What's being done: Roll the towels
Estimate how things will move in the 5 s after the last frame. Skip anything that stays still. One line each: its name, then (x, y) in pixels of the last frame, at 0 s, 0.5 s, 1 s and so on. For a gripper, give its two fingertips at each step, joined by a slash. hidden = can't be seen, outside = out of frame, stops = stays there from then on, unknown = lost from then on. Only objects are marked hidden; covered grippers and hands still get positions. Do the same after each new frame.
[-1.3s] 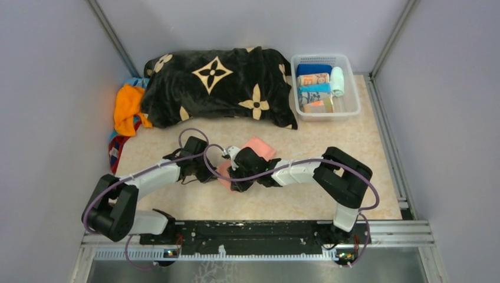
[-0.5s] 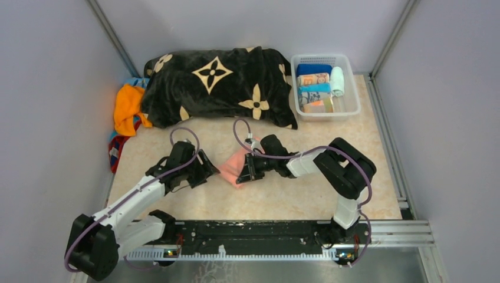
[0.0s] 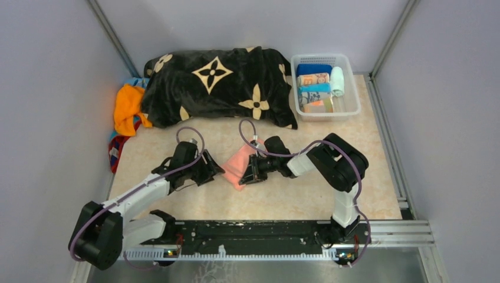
robot's left gripper: (214, 178)/(224, 171) (220, 174)/(226, 170) (222, 173)/(227, 169) (222, 172)/(227, 169) (220, 172)/(229, 166) (211, 171)/(223, 162) (217, 177)/(228, 169) (224, 172)/(230, 167) (224, 171)/(230, 167) (224, 171)/(230, 167) (220, 172)/(229, 165)

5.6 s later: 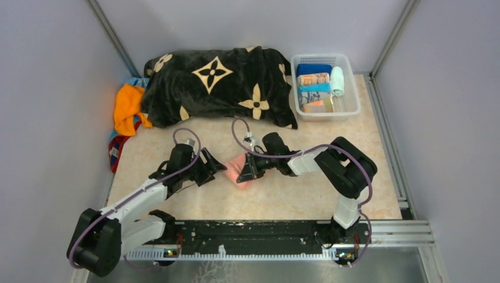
robot's left gripper: (215, 177)/(226, 168) (224, 175)/(231, 169) (228, 173)/(234, 168) (229, 173)/(236, 168) (228, 172)/(236, 167) (217, 170)/(229, 161) (221, 178)/(232, 169) (229, 175)/(237, 169) (229, 175)/(238, 168) (230, 174)/(239, 168) (223, 173)/(236, 165)
robot's right gripper: (237, 181)/(238, 181) (241, 184)/(241, 184) (244, 178)/(250, 174) (235, 187)/(243, 176) (243, 185)/(248, 178) (240, 186)/(242, 183) (240, 184)/(242, 184) (244, 181)/(250, 180) (235, 183)/(244, 173) (241, 185)/(247, 176) (245, 180)/(248, 177)

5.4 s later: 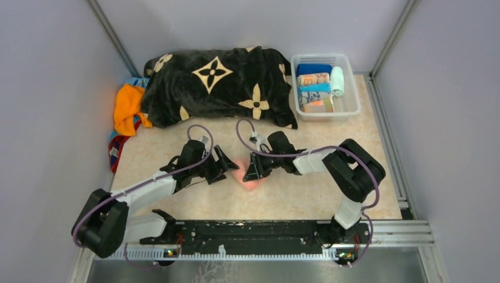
pink towel: (248, 174) (250, 173) (251, 172) (251, 172) (251, 173) (252, 173) (252, 173) (252, 174) (252, 174) (274, 169) (332, 99)
robot's left gripper: (226, 176)/(238, 167) (236, 174)/(244, 168) (240, 173)/(246, 168) (239, 173)/(246, 168) (236, 173)/(247, 166) (236, 173)/(246, 167) (242, 172)/(247, 168) (242, 172)/(247, 168) (240, 169)/(248, 162) (208, 153)/(219, 143) (172, 125)/(191, 118)
robot's right gripper: (244, 180)/(246, 179) (246, 179)/(248, 179) (246, 177)/(256, 171) (239, 181)/(249, 170) (246, 179)/(250, 174) (248, 178)/(252, 175) (247, 181)/(256, 172) (246, 182)/(256, 172) (250, 177)/(253, 174) (271, 170)/(275, 166) (329, 112)/(334, 110)

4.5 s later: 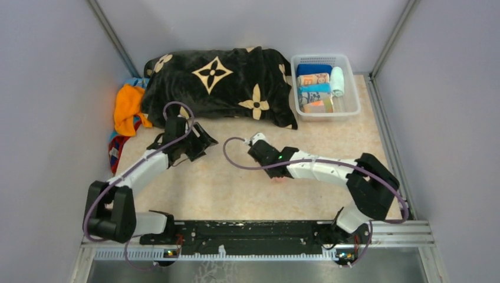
pink towel: (276, 169) (336, 94) (353, 95) (339, 102) stops
robot's left gripper: (206, 152)/(217, 142) (171, 126)/(191, 119) (164, 131)/(186, 125) stops
robot's right gripper: (273, 168)/(278, 164) (332, 109)/(338, 107) (353, 101)/(357, 98) (338, 103)/(342, 100) (336, 111)/(341, 110) (335, 111)/(342, 109) (336, 106)/(347, 103) (336, 108)/(346, 106) (334, 112)/(344, 110) (333, 111)/(346, 109) (334, 108)/(348, 106)

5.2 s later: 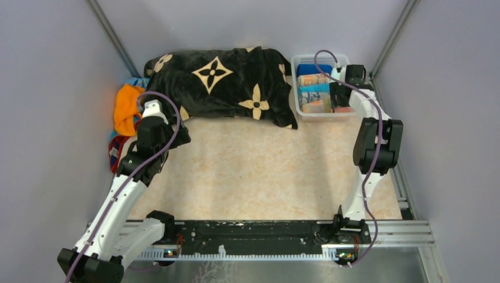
orange towel: (129, 109) (129, 109) (129, 109) (130, 108) (130, 108) (137, 110) (179, 127) (257, 162) (271, 171) (284, 181) (290, 184)
robot's left gripper: (163, 135)/(185, 129) (155, 136)/(175, 126) (128, 143)/(139, 125) (126, 146)/(133, 131) (132, 134)/(134, 129) (146, 121)/(146, 121) (187, 83)/(187, 83) (288, 137)/(291, 138) (255, 141)/(271, 144) (255, 157)/(263, 158) (257, 170)/(264, 172)
robot's right gripper: (335, 106)/(350, 104) (317, 107)/(334, 106) (302, 116)/(322, 116) (299, 119)/(318, 119) (299, 119)/(318, 118) (298, 120)/(317, 118) (300, 116)/(318, 115) (305, 118)/(325, 117) (303, 130)/(323, 130) (296, 153)/(313, 153) (295, 154)/(312, 154)

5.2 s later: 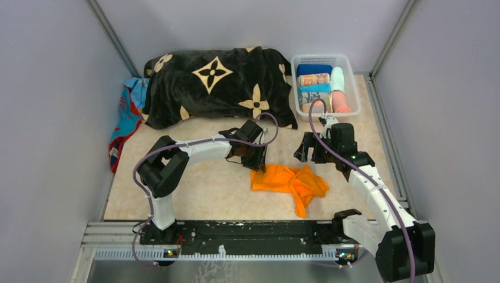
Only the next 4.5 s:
orange towel: (291, 184) (271, 178) (256, 174) (256, 173) (260, 167) (258, 166) (257, 165) (258, 165) (276, 145) (284, 145)
robot's left gripper: (258, 170)/(265, 171) (238, 165)/(244, 165) (222, 164)/(228, 163) (222, 164)/(228, 163) (220, 164)/(226, 164) (215, 167)/(222, 166) (209, 169)/(217, 168) (209, 170)/(216, 168) (200, 162)/(209, 160) (216, 161)/(228, 159)
robot's right gripper: (295, 154)/(312, 155) (284, 161)/(301, 159) (264, 180)/(276, 172) (265, 192)/(268, 190) (304, 149)/(307, 149) (304, 143)/(315, 144) (296, 156)/(310, 160) (297, 155)/(300, 158) (307, 109)/(307, 109) (303, 127)/(303, 127)

